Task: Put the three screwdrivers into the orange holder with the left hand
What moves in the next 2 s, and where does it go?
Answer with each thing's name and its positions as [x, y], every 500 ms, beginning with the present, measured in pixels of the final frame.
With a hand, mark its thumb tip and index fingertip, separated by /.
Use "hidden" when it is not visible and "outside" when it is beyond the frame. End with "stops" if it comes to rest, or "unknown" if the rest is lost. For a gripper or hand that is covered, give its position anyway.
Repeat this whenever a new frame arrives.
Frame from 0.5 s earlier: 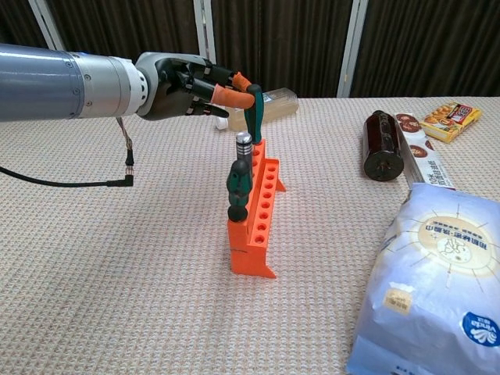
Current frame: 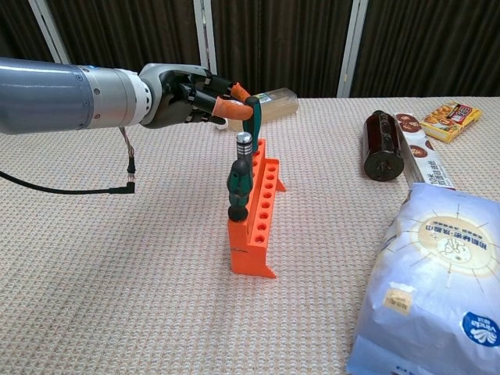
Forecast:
green and black screwdriver: [253, 129] [255, 132] [260, 133] stops
left robot hand: [250, 113]/[249, 98] [249, 115]/[253, 101] [246, 112]/[250, 89] [200, 94]/[206, 58] outside

